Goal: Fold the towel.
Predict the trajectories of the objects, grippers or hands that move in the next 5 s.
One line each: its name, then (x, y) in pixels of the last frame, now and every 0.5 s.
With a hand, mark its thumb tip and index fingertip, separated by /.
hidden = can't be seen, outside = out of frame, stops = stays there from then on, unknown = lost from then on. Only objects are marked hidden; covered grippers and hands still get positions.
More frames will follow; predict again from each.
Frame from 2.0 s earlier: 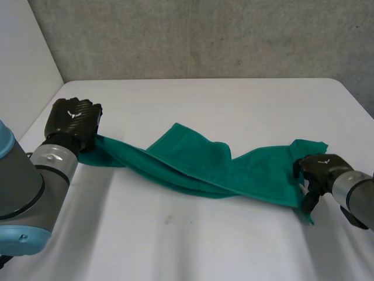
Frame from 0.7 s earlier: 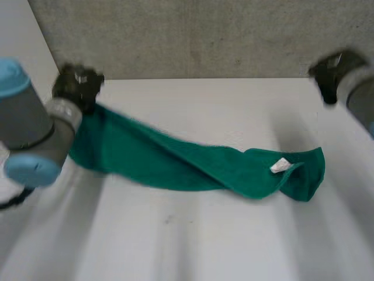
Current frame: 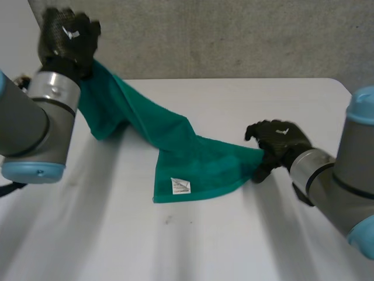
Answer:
green towel: (167, 144) (136, 123) (133, 124) (134, 127) (135, 127) (135, 128) (150, 144) (178, 164) (177, 164) (181, 155) (190, 120)
left robot hand: (87, 75)/(93, 56) (75, 40)/(80, 20) (74, 48)/(79, 27) (77, 55)/(82, 33) (77, 56)/(82, 34) (76, 61)/(80, 40) (85, 97)/(90, 77) (99, 139)/(107, 119) (96, 139)/(104, 119) (81, 137)/(88, 119) (67, 106)/(73, 90)
right robot hand: (256, 180)/(247, 139) (194, 203)/(184, 166) (176, 199)/(167, 167) (175, 200)/(167, 172) (178, 193)/(171, 171) (192, 176)/(186, 158) (235, 166)/(226, 144) (261, 180)/(249, 155) (228, 187)/(220, 167) (258, 170)/(246, 153) (326, 96)/(310, 78)

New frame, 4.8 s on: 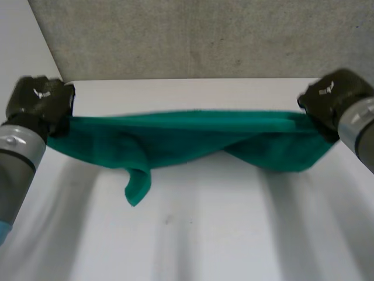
green towel: (186, 140) (196, 89) (197, 108) (199, 127) (200, 142) (201, 148) (202, 151) (202, 150) (202, 149) (203, 147) (204, 145)
left robot hand: (60, 133)/(67, 118) (78, 66)/(82, 49) (85, 102)/(89, 85) (93, 139)/(95, 120) (98, 172)/(99, 150) (102, 187)/(104, 163) (104, 195)/(110, 169) (104, 193)/(109, 167) (104, 188)/(110, 165) (104, 183)/(110, 164) (92, 182)/(101, 163)
right robot hand: (332, 139)/(311, 120) (317, 32)/(308, 15) (316, 82)/(309, 65) (315, 131)/(310, 115) (321, 171)/(318, 155) (335, 173)/(332, 157) (335, 174)/(332, 159) (335, 174)/(331, 159) (334, 175)/(331, 160) (333, 176)/(330, 161) (339, 176)/(334, 161)

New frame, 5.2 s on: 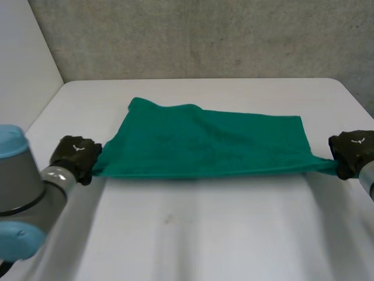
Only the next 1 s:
green towel: (205, 143) (210, 150) (215, 156)
left robot hand: (87, 182)/(96, 163) (97, 157)/(104, 142) (108, 132)/(112, 121)
right robot hand: (342, 176)/(337, 160) (326, 161)/(320, 145) (310, 145)/(303, 131)

